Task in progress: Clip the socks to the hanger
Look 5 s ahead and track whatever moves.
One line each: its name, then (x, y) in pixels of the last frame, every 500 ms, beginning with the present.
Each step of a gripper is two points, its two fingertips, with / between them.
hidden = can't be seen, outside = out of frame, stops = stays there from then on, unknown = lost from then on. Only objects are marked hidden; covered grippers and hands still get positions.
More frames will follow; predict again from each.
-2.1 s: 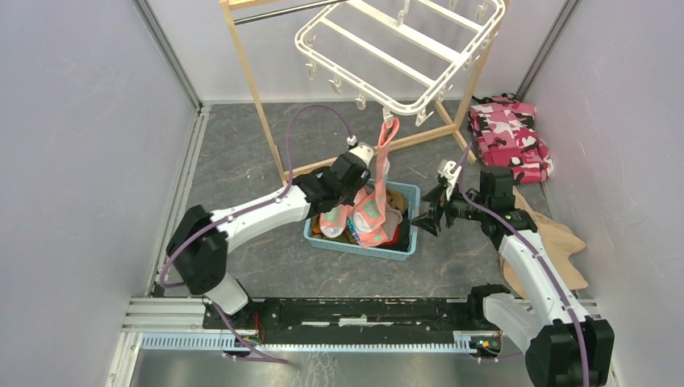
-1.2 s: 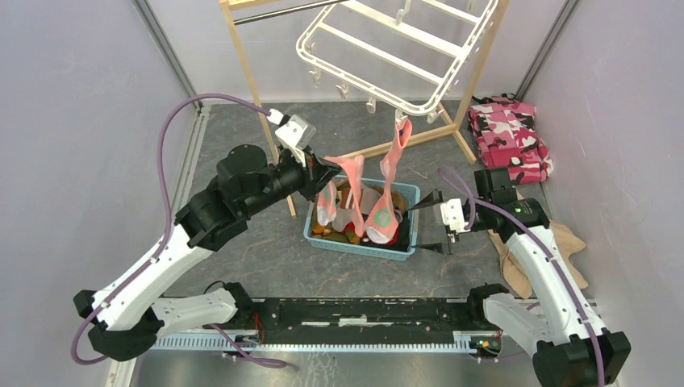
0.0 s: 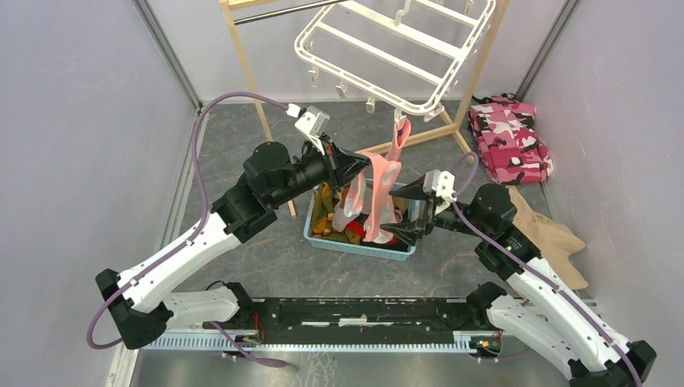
pink sock with green dots: (370, 193) (356, 194) (349, 193) (350, 201) (352, 208) (352, 208) (353, 206) (353, 207) (345, 209) stops
robot's left gripper: (371, 159)/(371, 159) (358, 161)/(358, 161) (348, 166)/(348, 166) (338, 176)/(340, 176) (321, 194)/(343, 204) (326, 203)/(342, 220) (351, 223)/(357, 229) (350, 217)/(350, 217) (350, 199)/(350, 199) (358, 191)/(358, 191) (360, 191)/(360, 191)
robot's right gripper: (380, 223)/(388, 193) (355, 219)/(366, 200) (353, 204)/(357, 199) (362, 196)/(362, 196) (362, 198)/(362, 198) (363, 198)/(363, 198) (363, 197)/(363, 197) (365, 204)/(368, 197) (374, 236)/(374, 201) (367, 225)/(368, 193) (365, 204)/(366, 194)

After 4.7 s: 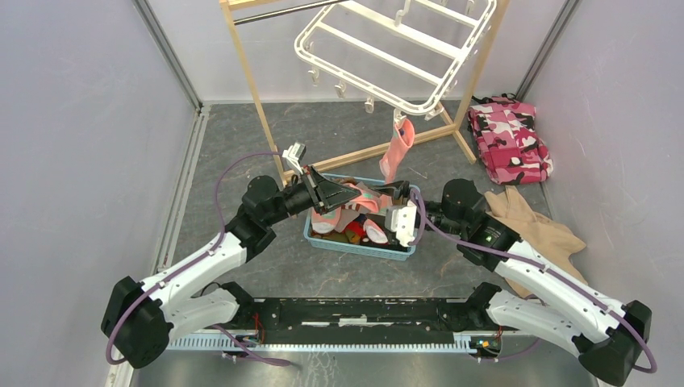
pink sock with green dots: (344, 207) (340, 209) (338, 210) (339, 211) (340, 211) (341, 210) (342, 209) (341, 209) (373, 221) (407, 233) (408, 225)
robot's left gripper: (360, 192)/(360, 192) (359, 191)/(359, 191) (334, 182)/(342, 201) (353, 183)/(361, 210) (365, 194)/(366, 200) (362, 197)/(362, 197) (353, 194)/(353, 194) (357, 193)/(357, 193) (382, 200)/(382, 200) (425, 206)/(425, 206) (431, 187)/(431, 187)
robot's right gripper: (365, 213)/(368, 189) (366, 197)/(366, 197) (374, 191)/(374, 191) (371, 203)/(371, 203) (370, 203)/(370, 203) (373, 202)/(372, 194) (379, 196)/(379, 181) (409, 170)/(415, 153) (437, 157)/(446, 144) (440, 141)/(449, 125) (444, 141)/(453, 113)

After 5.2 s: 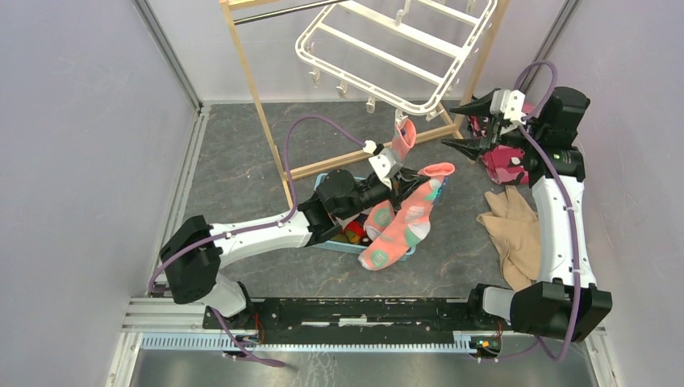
pink sock with green dots: (407, 220) (407, 212) (404, 209) (401, 210) stops
robot's left gripper: (430, 175)/(430, 175) (422, 156)/(422, 156) (419, 153)/(419, 153) (417, 154)/(417, 154) (412, 154)/(412, 154) (409, 154)/(409, 154) stops
robot's right gripper: (443, 139)/(451, 111) (435, 133)/(442, 103) (426, 133)/(431, 103) (422, 135)/(427, 103) (423, 137)/(429, 106) (427, 141)/(435, 110) (429, 142)/(434, 118) (435, 136)/(442, 112) (434, 132)/(440, 108) (434, 128)/(440, 105) (434, 124)/(439, 103)

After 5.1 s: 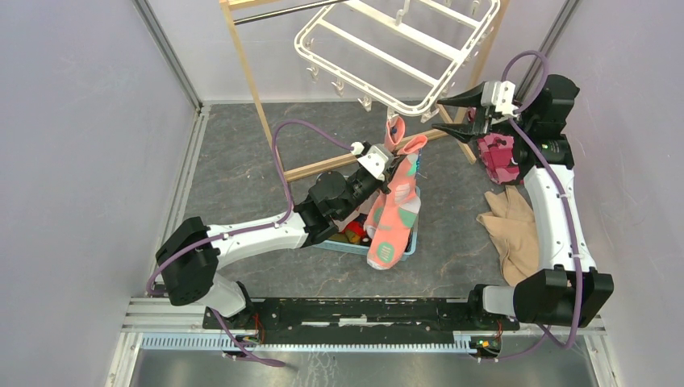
pink sock with green dots: (398, 207) (397, 207) (397, 206) (395, 205) (394, 203) (391, 202) (388, 200) (383, 199) (379, 198) (369, 201) (364, 204)
robot's left gripper: (406, 151)/(406, 151) (405, 150)/(405, 150) (405, 150)/(405, 150) (407, 147)/(407, 147) (405, 146)/(405, 146) (400, 144)/(400, 144) (395, 142)/(395, 142) (390, 142)/(390, 142) (385, 141)/(385, 141) (369, 138)/(369, 138) (374, 151)/(374, 151)
robot's right gripper: (434, 124)/(439, 102) (434, 125)/(438, 107) (435, 127)/(438, 112) (427, 131)/(429, 117) (436, 128)/(439, 115) (436, 123)/(440, 108) (427, 124)/(431, 103) (421, 127)/(426, 98) (412, 141)/(416, 107) (411, 152)/(418, 120) (418, 172)/(424, 142)

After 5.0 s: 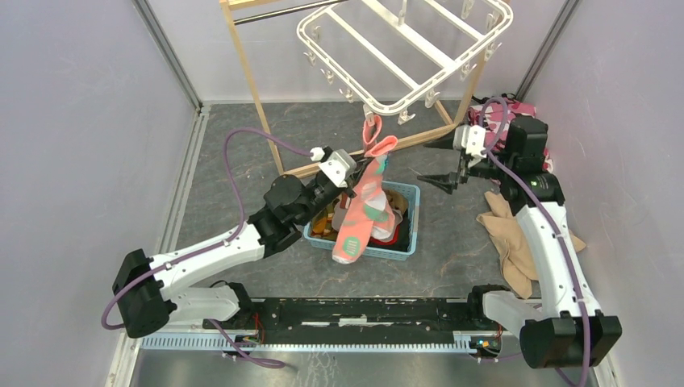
pink sock with green dots: (363, 204) (373, 211) (383, 213) (403, 211) (432, 207) (449, 197) (443, 187) (438, 184) (435, 186) (431, 188) (427, 191)
pink sock with green dots: (377, 181) (381, 179) (390, 179) (394, 179) (395, 182) (390, 185) (386, 186) (385, 187) stops
robot's left gripper: (376, 153)/(376, 153) (396, 176)/(396, 176) (398, 168)/(398, 168) (398, 165)/(400, 167) (379, 154)/(401, 181) (412, 139)/(433, 165) (402, 121)/(433, 137) (403, 117)/(433, 134) (407, 111)/(436, 127) (398, 110)/(429, 125) (389, 108)/(417, 129)
robot's right gripper: (418, 176)/(424, 146) (409, 192)/(411, 165) (406, 179)/(409, 162) (410, 166)/(410, 166) (446, 168)/(446, 168) (463, 156)/(463, 156) (454, 153)/(454, 153) (449, 151)/(449, 151) (446, 153)/(446, 153) (440, 160)/(440, 160) (434, 164)/(434, 164)

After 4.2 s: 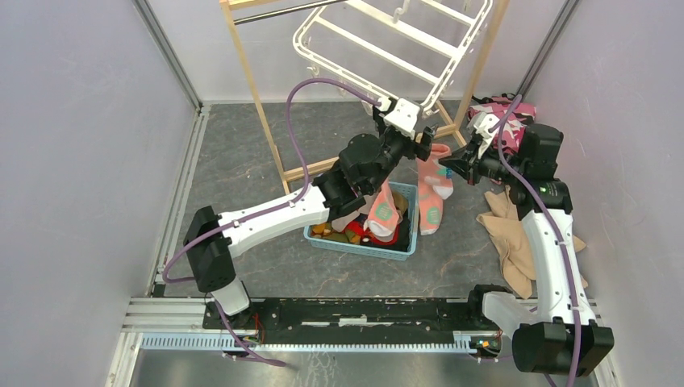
pink sock with green dots: (433, 187) (429, 190) (425, 192) (420, 195) (419, 197) stops
white clip hanger: (393, 47) (401, 48) (408, 48) (397, 47) stops
robot's left gripper: (407, 107)/(437, 123) (385, 110)/(414, 128) (394, 111)/(418, 131) (401, 113)/(423, 133) (405, 116)/(427, 136) (414, 123)/(437, 141) (414, 123)/(433, 137) (403, 129)/(425, 147) (405, 121)/(424, 136) (409, 115)/(427, 129) (413, 110)/(431, 123)
robot's right gripper: (441, 158)/(441, 158) (438, 160)/(438, 160) (428, 169)/(428, 169) (407, 181)/(407, 181) (395, 178)/(395, 178) (394, 181)/(394, 181) (394, 185)/(394, 185) stops

